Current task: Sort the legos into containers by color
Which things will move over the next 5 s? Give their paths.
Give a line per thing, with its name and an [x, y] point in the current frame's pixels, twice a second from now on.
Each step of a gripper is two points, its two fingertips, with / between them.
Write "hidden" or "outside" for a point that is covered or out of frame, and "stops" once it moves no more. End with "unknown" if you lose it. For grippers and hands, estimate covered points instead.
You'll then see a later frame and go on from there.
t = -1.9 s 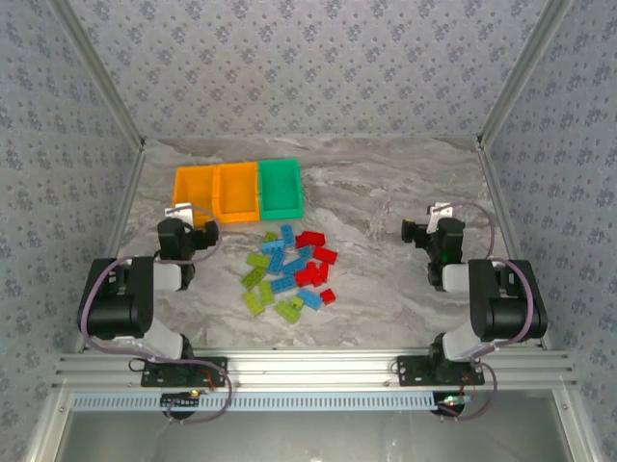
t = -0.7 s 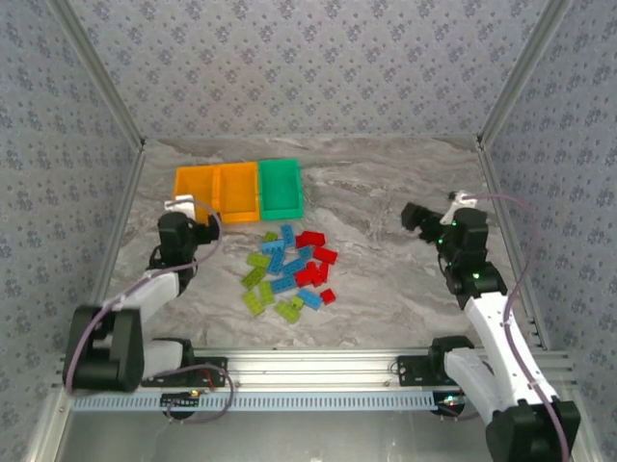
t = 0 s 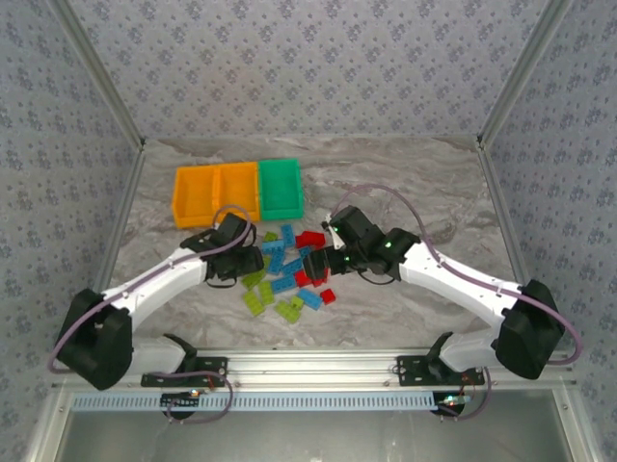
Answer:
long green brick: [254, 277] hidden hidden hidden hidden hidden [202, 204] stops
long red brick: [313, 238] [313, 238] [313, 238] [313, 238] [313, 238] [313, 238] [313, 238] [313, 238] [315, 237] hidden [278, 201]
robot's left gripper: [236, 268]/[256, 262] [241, 278]/[264, 278] [243, 278]/[256, 278] [222, 232]/[232, 230] [190, 201]/[200, 197] [195, 186]/[208, 181] [219, 230]/[247, 238] [212, 247]/[247, 260] [207, 247]/[243, 259] [191, 245]/[228, 251] [194, 248]/[230, 254]
robot's right gripper: [309, 267]/[340, 258] [310, 269]/[341, 260] [309, 271]/[341, 261] [304, 257]/[335, 246] [309, 257]/[341, 247] [315, 252]/[349, 243] [309, 242]/[338, 234] [296, 231]/[325, 235] [304, 235]/[322, 238] [281, 190]/[301, 185] [273, 189]/[295, 178]

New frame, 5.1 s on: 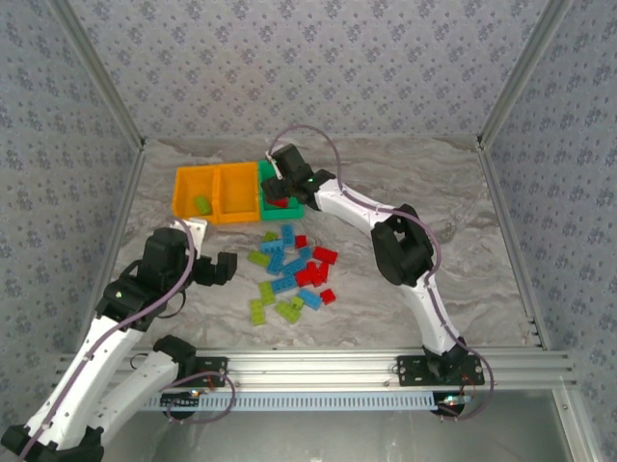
long blue brick: [273, 246] [273, 246] hidden hidden hidden hidden hidden hidden hidden hidden [249, 191]
robot's left gripper: [194, 249]/[231, 255] [221, 249]/[255, 249] [256, 248]/[289, 244] [255, 244]/[280, 241] [255, 251]/[280, 248] [261, 249]/[273, 247] [242, 212]/[252, 210] [227, 181]/[240, 177] [247, 191]/[268, 191] [224, 259]/[244, 278] [228, 266]/[249, 290]
robot's right gripper: [271, 186]/[294, 174] [295, 186]/[326, 172] [331, 252]/[363, 239] [331, 253]/[363, 241] [328, 256]/[360, 243] [328, 256]/[361, 243] [319, 258]/[350, 244] [321, 256]/[353, 242] [307, 250]/[339, 238] [278, 234]/[299, 226] [284, 239]/[295, 234]

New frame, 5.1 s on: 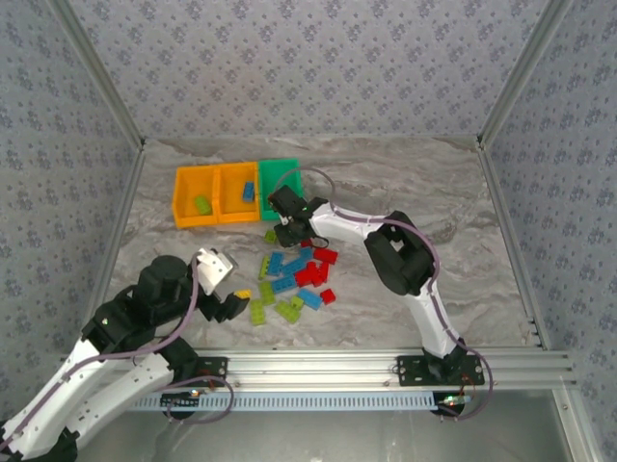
long blue brick: hidden [261, 201] [242, 189] [243, 202] stops
small red brick: [308, 242] [308, 242] [308, 242] [308, 242] [308, 242] [308, 242] [298, 226] [288, 210] [278, 193] hidden hidden
robot's left gripper: [227, 265]/[249, 290] [206, 249]/[239, 268] [201, 247]/[235, 263] [200, 247]/[235, 263] [243, 262]/[268, 284] [244, 267]/[268, 290] [242, 266]/[267, 289] [238, 262]/[264, 285] [233, 262]/[261, 280] [250, 238]/[280, 243] [264, 231]/[286, 236]
robot's right gripper: [285, 238]/[294, 234] [256, 194]/[265, 189] [232, 186]/[245, 179] [247, 190]/[263, 182] [293, 219]/[317, 212] [296, 239]/[316, 235] [302, 232]/[311, 231] [278, 172]/[288, 170] [269, 176]/[285, 172] [298, 187]/[324, 176] [325, 251]/[354, 238]

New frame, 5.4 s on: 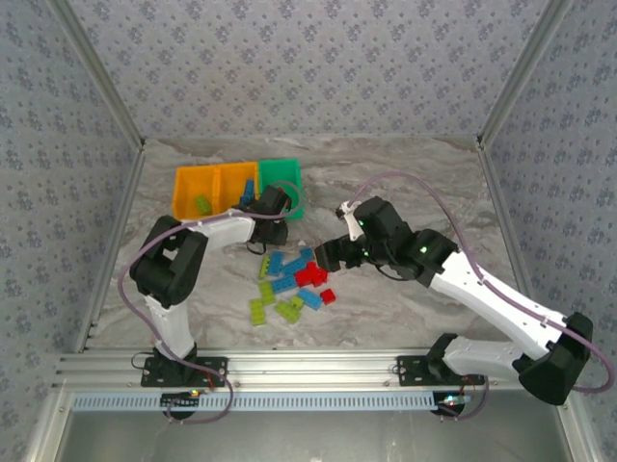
long red brick: hidden hidden hidden hidden hidden [328, 254] [325, 229] [303, 188] [278, 176] [281, 185] [281, 187]
robot's left gripper: [271, 234]/[279, 235] [233, 196]/[241, 195] [190, 189]/[199, 185] [194, 179]/[209, 173] [257, 234]/[275, 256] [259, 257]/[277, 294] [252, 256]/[271, 293] [234, 244]/[259, 278] [233, 241]/[260, 273] [229, 238]/[258, 265] [242, 246]/[267, 250]
robot's right gripper: [319, 253]/[348, 241] [315, 256]/[344, 243] [313, 256]/[342, 243] [316, 251]/[348, 239] [325, 254]/[355, 246] [317, 258]/[340, 250] [333, 248]/[342, 245] [285, 186]/[294, 182] [273, 178]/[287, 173] [297, 185]/[318, 176] [301, 263]/[326, 248]

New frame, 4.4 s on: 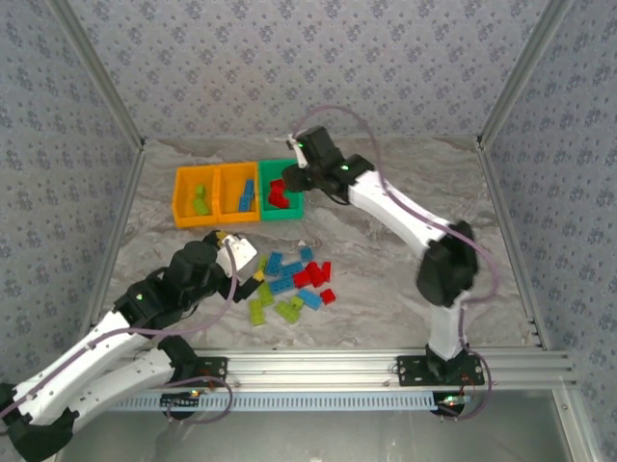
long blue brick: [274, 264] [274, 264] [274, 262] [272, 259] [264, 250] [253, 228] [242, 207] [233, 190] stops
robot's left gripper: [231, 240]/[259, 270] [238, 236]/[269, 244] [260, 265]/[270, 266] [258, 265]/[268, 265] [254, 260]/[260, 260] [237, 237]/[237, 237] [222, 182]/[237, 180] [222, 190]/[239, 187] [250, 253]/[268, 253] [257, 264]/[264, 264] [240, 244]/[244, 243]
robot's right gripper: [289, 177]/[307, 170] [303, 251]/[327, 236] [294, 275]/[320, 260] [290, 273]/[317, 257] [290, 273]/[316, 257] [290, 274]/[316, 258] [290, 274]/[317, 258] [291, 270]/[319, 254] [305, 256]/[335, 247] [299, 269]/[326, 257] [306, 285]/[331, 269]

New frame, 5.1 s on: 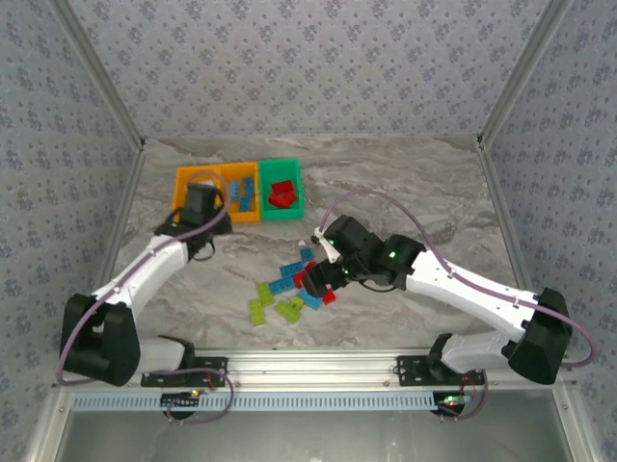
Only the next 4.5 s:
long red brick: hidden hidden hidden [326, 271] [326, 271] hidden hidden [280, 186] hidden [284, 184]
robot's left gripper: [217, 218]/[221, 217] [192, 183]/[198, 181] [225, 179]/[233, 178] [276, 264]/[286, 281] [270, 265]/[285, 299] [269, 292]/[273, 334] [258, 272]/[269, 312] [247, 256]/[266, 291] [235, 259]/[270, 268] [245, 311]/[270, 304]
robot's right gripper: [308, 282]/[333, 267] [309, 279]/[336, 264] [318, 266]/[348, 254] [324, 263]/[349, 264] [324, 268]/[338, 270] [333, 253]/[341, 254] [276, 183]/[283, 181] [267, 164]/[281, 161] [297, 191]/[322, 180] [328, 279]/[354, 265]

